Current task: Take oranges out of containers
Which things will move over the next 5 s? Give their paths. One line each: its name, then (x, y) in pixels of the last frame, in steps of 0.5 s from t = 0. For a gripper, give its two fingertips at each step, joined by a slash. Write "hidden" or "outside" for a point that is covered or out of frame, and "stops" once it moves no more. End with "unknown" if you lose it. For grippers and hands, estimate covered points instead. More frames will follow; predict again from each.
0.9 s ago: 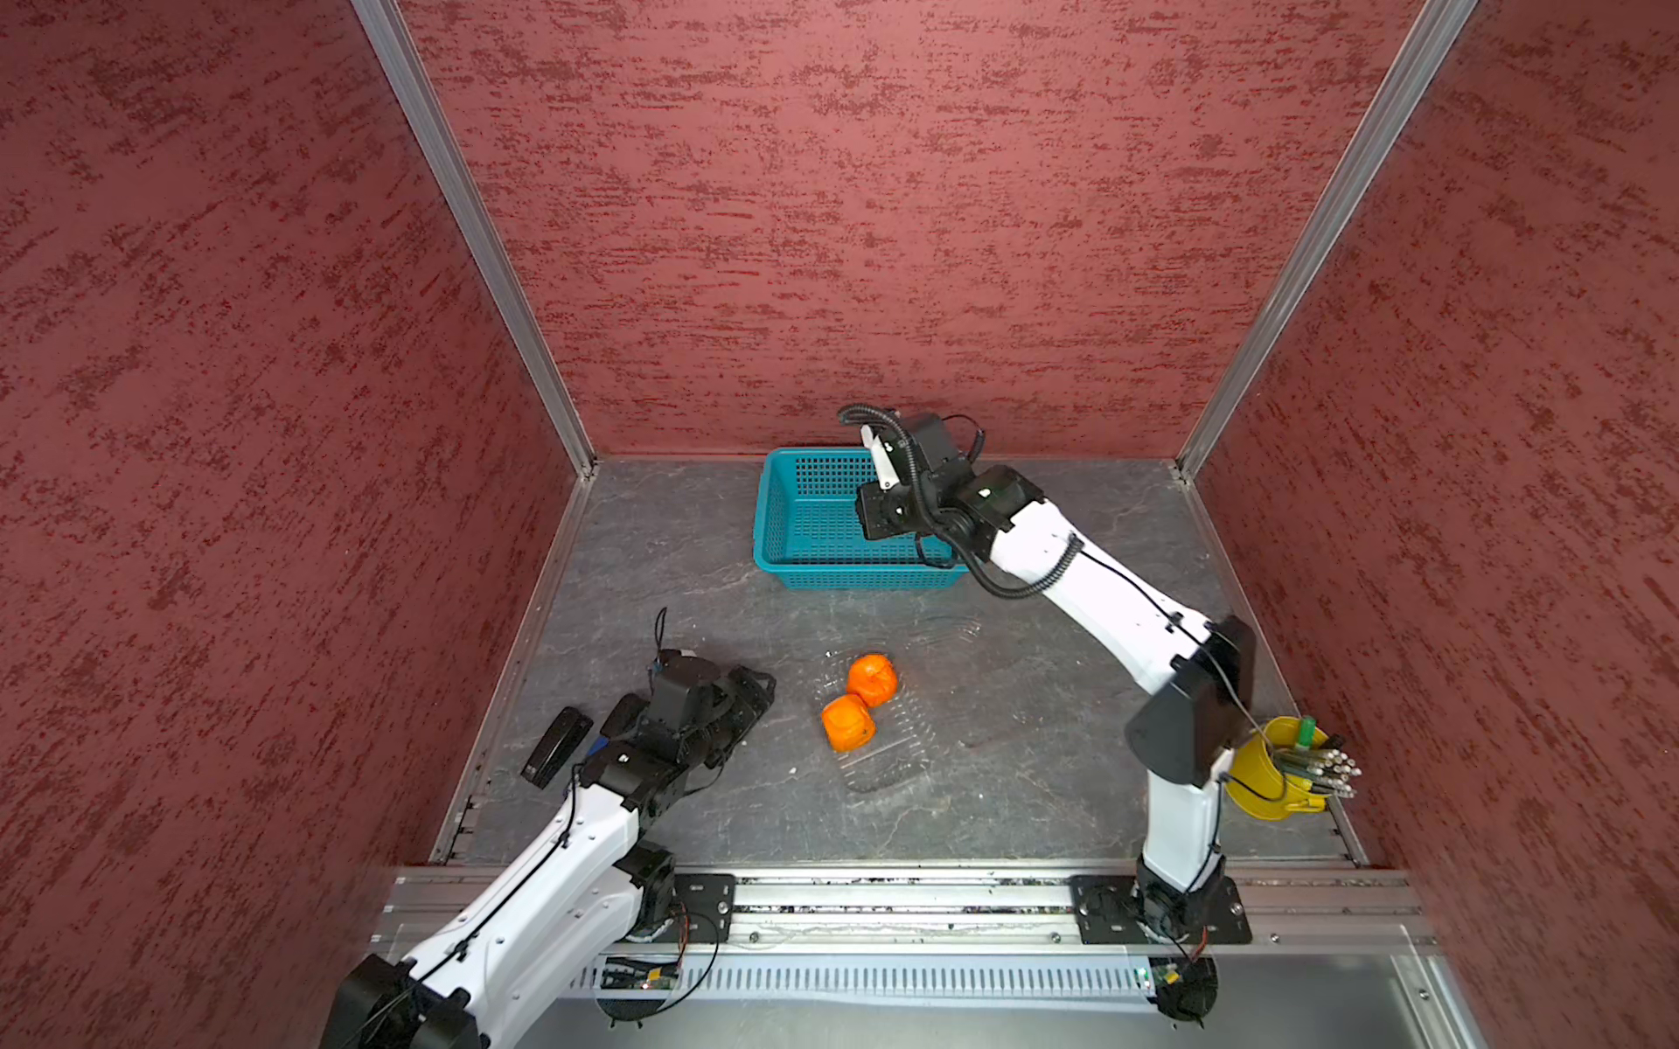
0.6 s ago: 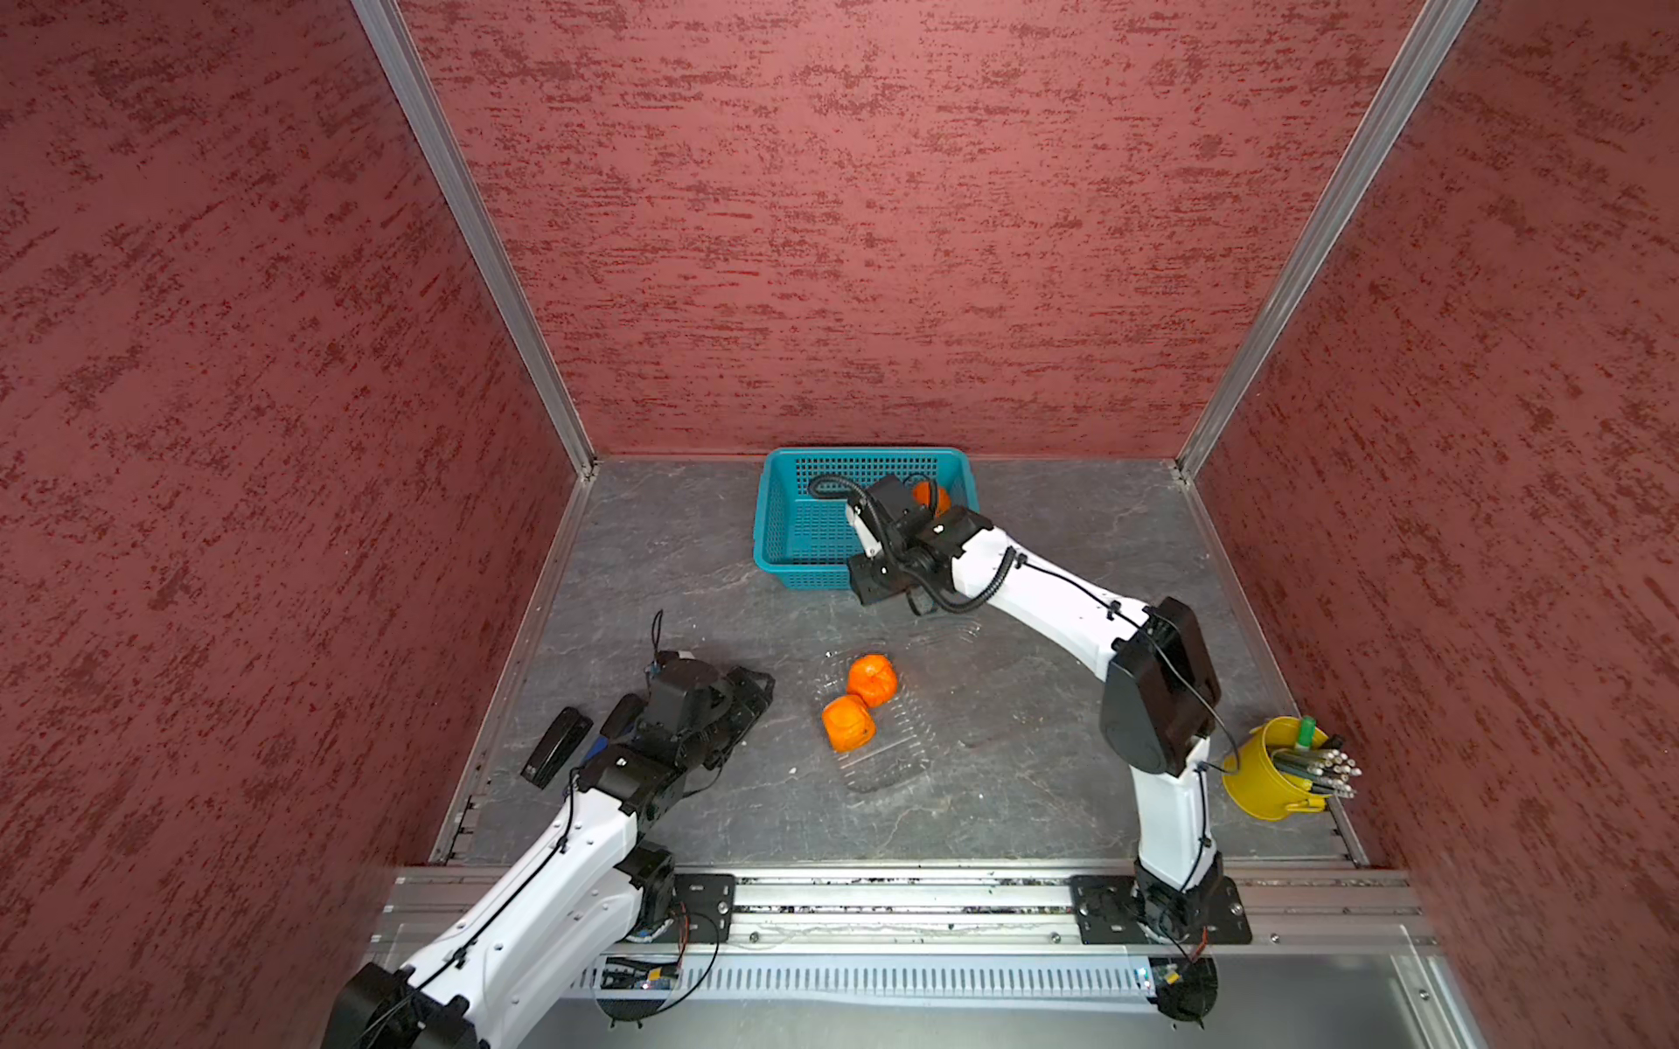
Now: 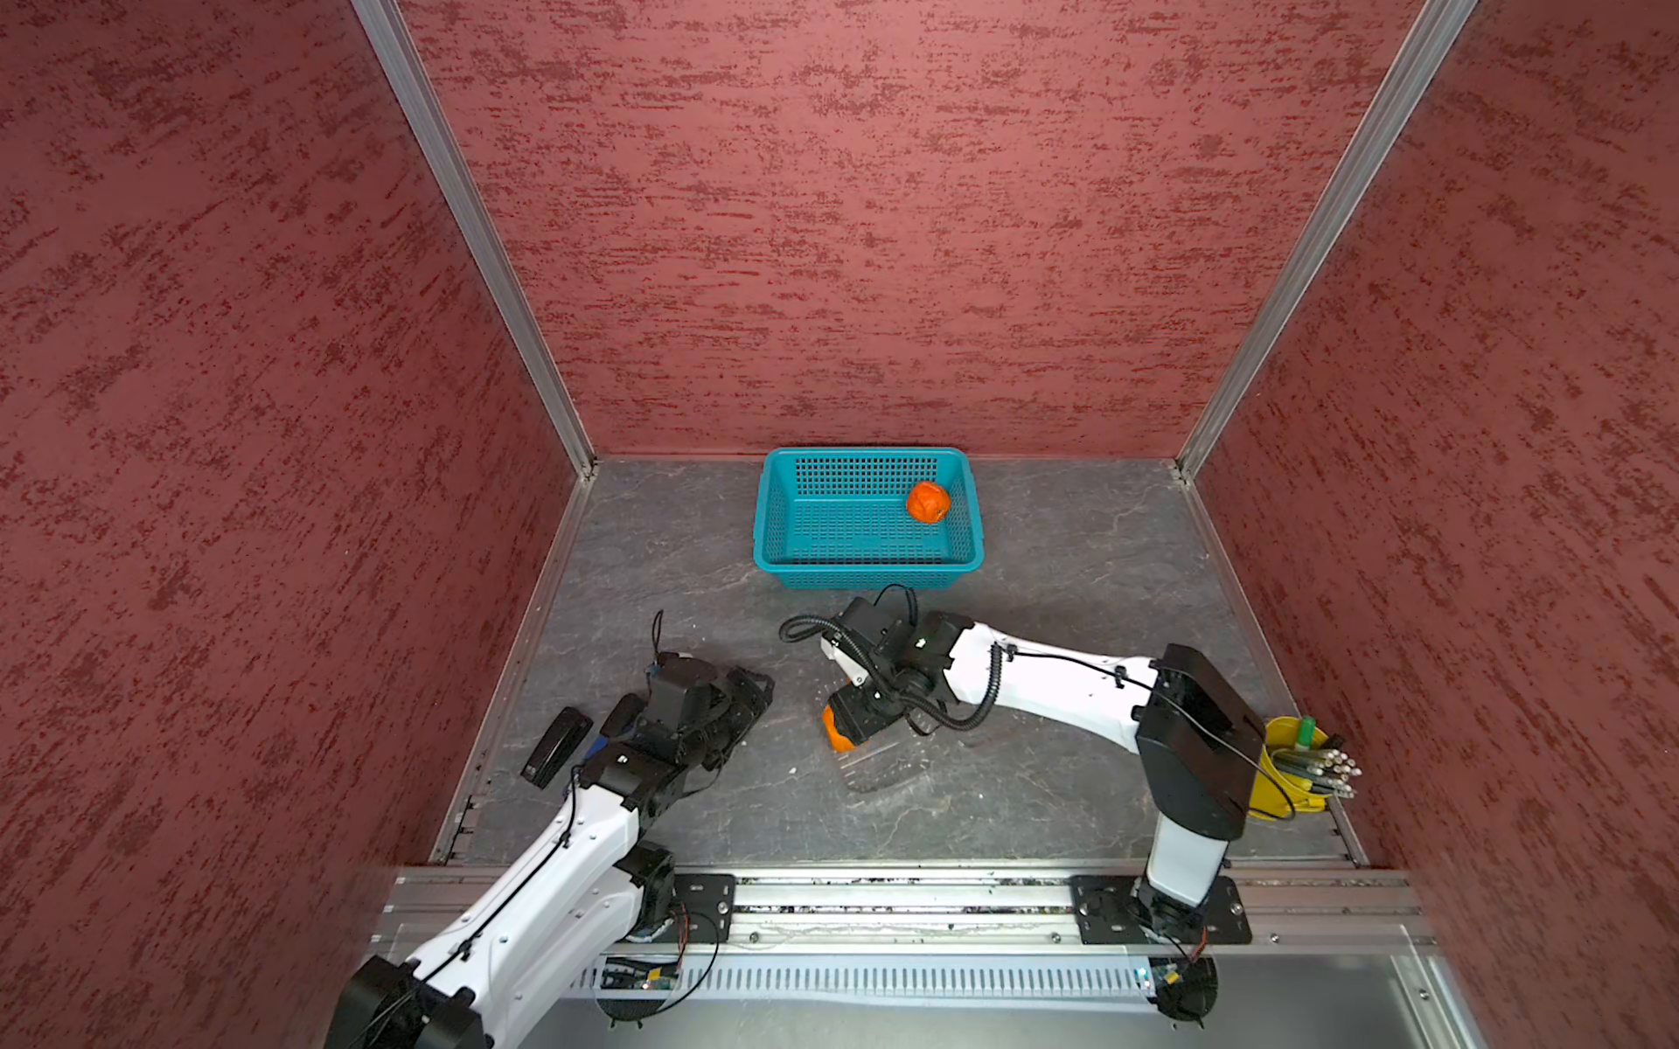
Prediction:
orange: (847, 724) (836, 710) (825, 651) (850, 509) hidden (892, 530) stops
orange: hidden hidden (863, 679) (863, 679) (863, 679) (863, 679) hidden hidden hidden (855, 516) (813, 533)
robot's right gripper: (840, 729)/(873, 708) (835, 729)/(856, 717) (835, 682)/(853, 672) (858, 512)/(876, 507) (854, 551)/(896, 536) (848, 707)/(890, 679) (846, 696)/(889, 670) (849, 694)/(871, 682) (851, 564)/(877, 556) (845, 516)/(885, 507) (861, 522)/(907, 512)

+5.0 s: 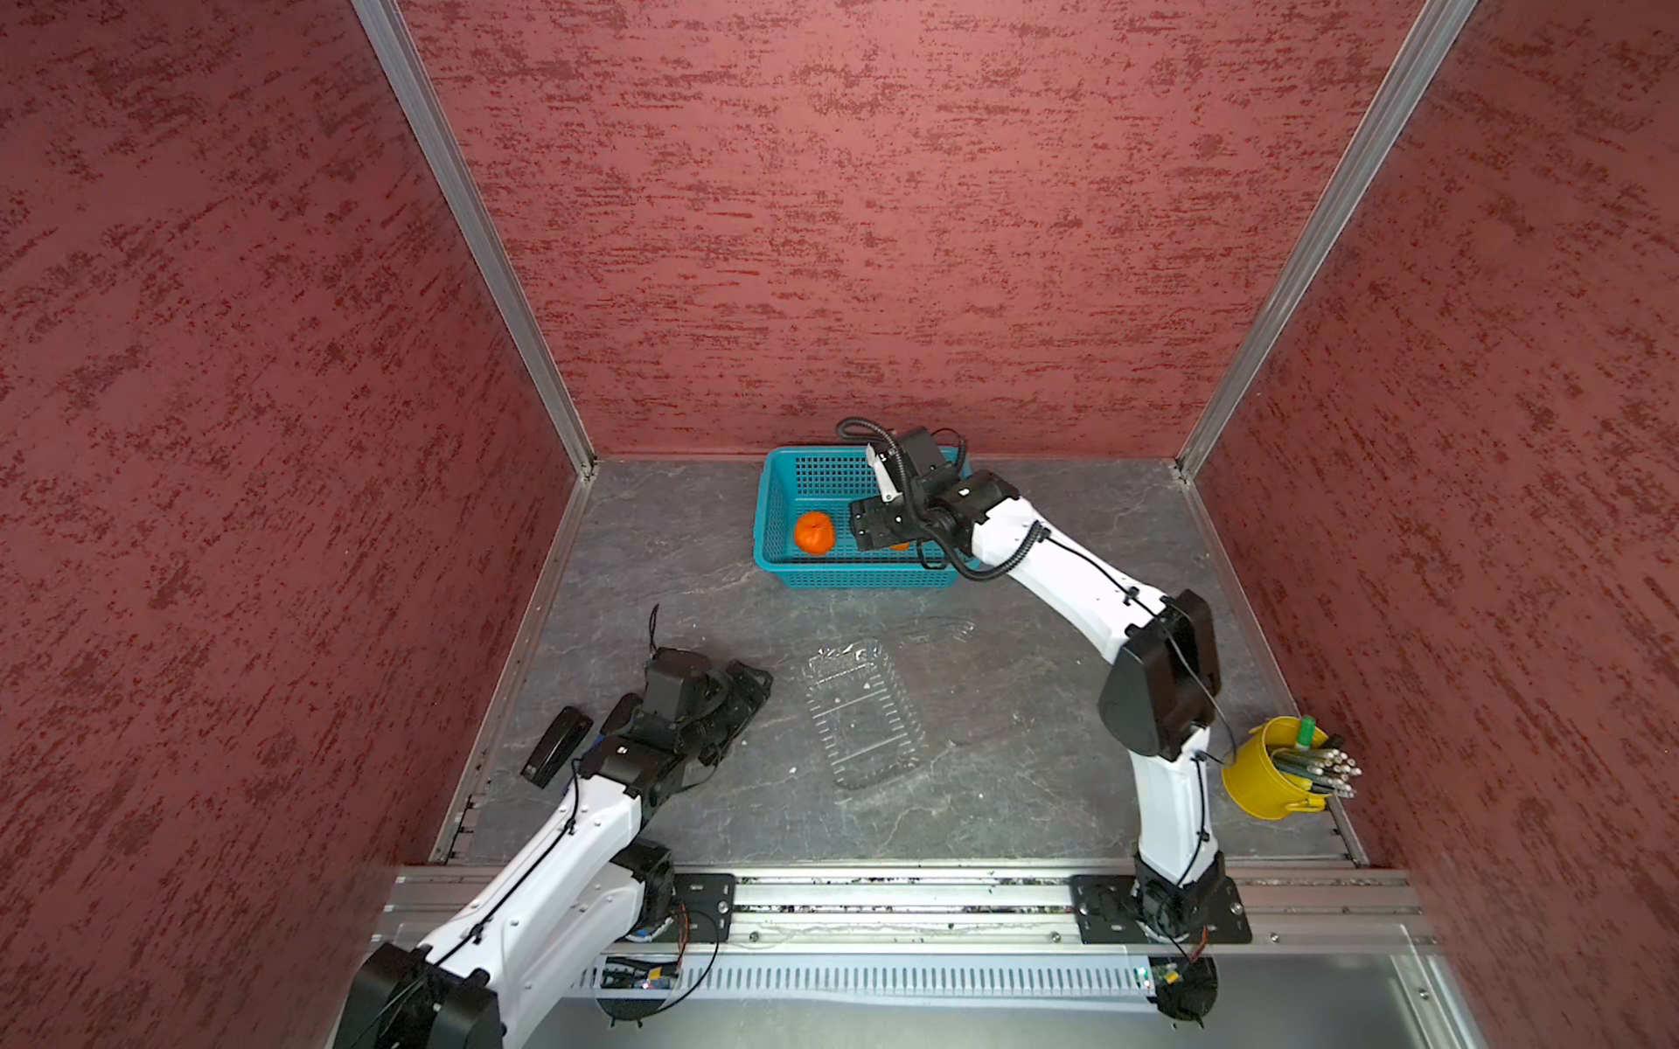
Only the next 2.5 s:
robot's left gripper: (738, 718)/(769, 677) (713, 625)/(753, 583) (694, 572)/(755, 561) (654, 580)/(716, 575) (650, 581)/(709, 579) (663, 574)/(723, 573)
robot's right gripper: (857, 523)/(903, 513) (937, 517)/(1002, 503) (1013, 595)/(1082, 587) (1074, 578)/(1141, 586) (1119, 582)/(1183, 600) (1105, 583)/(1167, 594)

